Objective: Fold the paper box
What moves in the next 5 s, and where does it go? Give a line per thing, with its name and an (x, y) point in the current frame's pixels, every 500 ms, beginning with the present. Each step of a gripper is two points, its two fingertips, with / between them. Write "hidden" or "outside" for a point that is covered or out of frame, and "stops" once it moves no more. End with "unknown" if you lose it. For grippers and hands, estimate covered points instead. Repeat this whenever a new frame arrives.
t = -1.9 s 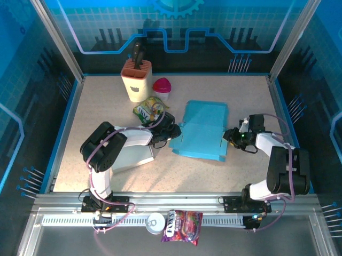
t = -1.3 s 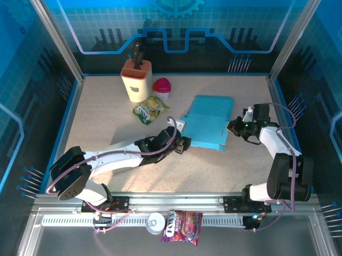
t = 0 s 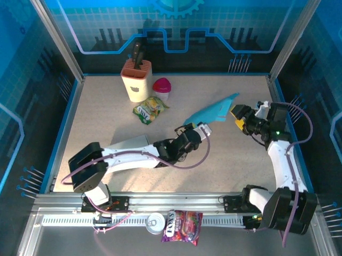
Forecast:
blue and white paper box: (211, 114) (210, 112) (209, 111) (209, 110) (209, 111) (207, 111) (205, 108) (206, 106) (207, 111) (207, 115) (208, 122)
robot's left gripper: (193, 126)/(193, 126) (191, 129)/(191, 129) (190, 128)/(190, 128) (190, 128)/(190, 128) (192, 121)/(192, 121) (194, 122)/(194, 122) (179, 116)/(192, 130) (159, 118)/(175, 130) (164, 108)/(176, 117) (175, 115)/(175, 115) (177, 121)/(178, 121)
robot's right gripper: (231, 110)/(236, 120) (236, 103)/(233, 117) (227, 102)/(221, 116) (232, 89)/(230, 96) (225, 111)/(228, 122) (215, 105)/(219, 114) (223, 106)/(223, 106) (230, 104)/(230, 104) (229, 104)/(229, 104) (229, 104)/(229, 104) (229, 92)/(231, 106)

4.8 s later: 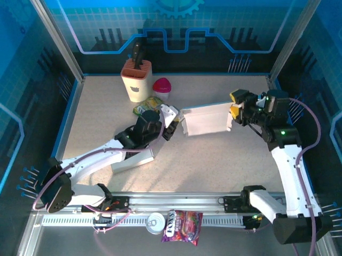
blue and white paper box: (207, 118) (209, 129) (209, 129) (209, 125) (208, 131) (204, 138) stops
robot's left gripper: (177, 119)/(177, 119) (179, 127)/(180, 127) (179, 128)/(180, 128) (179, 129)/(179, 129) (168, 130)/(178, 136) (153, 136)/(161, 138) (156, 140)/(163, 142) (163, 140)/(170, 143) (169, 142)/(175, 146) (172, 141)/(177, 144) (176, 142)/(180, 146)
robot's right gripper: (231, 95)/(231, 107) (217, 95)/(222, 108) (210, 100)/(213, 106) (208, 102)/(208, 104) (204, 112)/(204, 112) (200, 118)/(200, 118) (199, 121)/(199, 121) stops

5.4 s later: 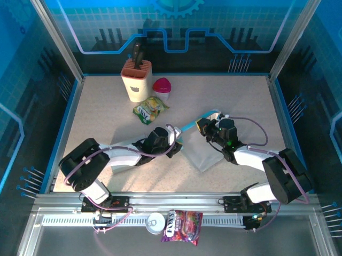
blue and white paper box: (204, 140) (203, 140) (205, 143) (208, 146) (208, 144) (205, 139) stops
robot's left gripper: (177, 141)/(181, 144) (177, 139)/(181, 142) (179, 137)/(180, 137) (179, 139)/(183, 141) (178, 137)/(185, 142) (166, 132)/(171, 135) (173, 137)/(176, 141) (179, 136)/(181, 138) (182, 137)/(186, 140) (182, 136)/(186, 140) (180, 134)/(186, 137)
robot's right gripper: (197, 121)/(197, 121) (196, 122)/(196, 122) (197, 122)/(197, 122) (199, 124)/(199, 124) (206, 122)/(206, 122) (200, 118)/(200, 118) stops

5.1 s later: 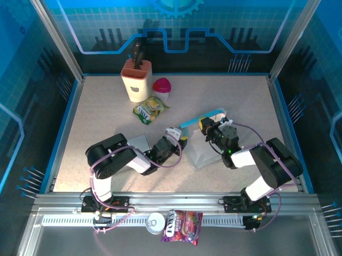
blue and white paper box: (206, 138) (206, 138) (206, 138) (205, 138) (205, 139) (202, 137) (196, 135) (190, 136) (187, 135) (186, 128) (186, 128)
robot's left gripper: (180, 134)/(186, 137) (180, 131)/(186, 135) (181, 131)/(185, 132) (180, 129)/(185, 131) (182, 128)/(182, 128) (181, 128)/(181, 128) (175, 125)/(175, 125) (163, 124)/(164, 124) (163, 124)/(163, 124) (166, 120)/(166, 120) (167, 122)/(167, 122)
robot's right gripper: (200, 119)/(200, 119) (200, 119)/(200, 119) (201, 118)/(201, 118) (201, 119)/(201, 119) (201, 119)/(201, 119) (199, 120)/(199, 122) (219, 107)/(220, 114) (227, 116)/(228, 117) (221, 115)/(223, 117) (217, 115)/(220, 116) (216, 116)/(219, 117)

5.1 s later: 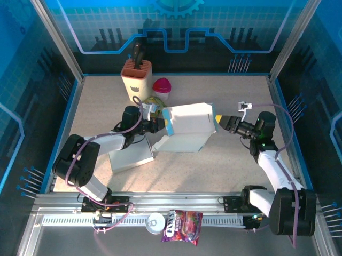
blue and white paper box: (186, 128) (186, 128) (184, 127) (185, 127) (185, 127) (186, 127) (189, 129) (193, 130) (195, 130) (197, 129) (199, 128)
robot's left gripper: (167, 122)/(167, 122) (167, 121)/(168, 121) (167, 121)/(167, 121) (167, 121)/(167, 121) (167, 122)/(167, 122) (168, 122)/(168, 122) (168, 123)/(168, 123) (171, 124)/(171, 124) (173, 124)/(173, 124) stops
robot's right gripper: (217, 117)/(219, 117) (213, 119)/(215, 119) (209, 119)/(212, 119) (210, 120)/(212, 120) (207, 120)/(211, 119) (206, 120)/(211, 119) (209, 121)/(212, 120) (213, 121)/(213, 121) (215, 119)/(215, 119) (216, 117)/(217, 117) (216, 116)/(217, 116)

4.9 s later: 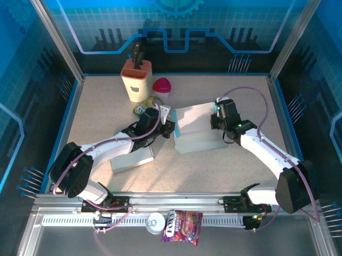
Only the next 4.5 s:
blue and white paper box: (199, 129) (200, 128) (200, 128) (200, 128) (199, 128) (198, 131) (197, 136) (195, 138) (194, 139) (192, 141)
robot's left gripper: (175, 124)/(175, 124) (175, 124)/(175, 124) (176, 124)/(176, 124) (176, 124)/(176, 124) (175, 123)/(175, 123) (175, 130)/(175, 130) (176, 131)/(177, 131) (176, 133)/(177, 134) (175, 134)/(175, 134) (173, 135)/(177, 136)
robot's right gripper: (216, 117)/(217, 117) (215, 116)/(218, 116) (218, 116)/(218, 116) (219, 116)/(219, 116) (217, 114)/(218, 114) (216, 125)/(216, 125) (216, 129)/(216, 129) (214, 126)/(214, 126) (212, 127)/(212, 127) (211, 128)/(211, 128)

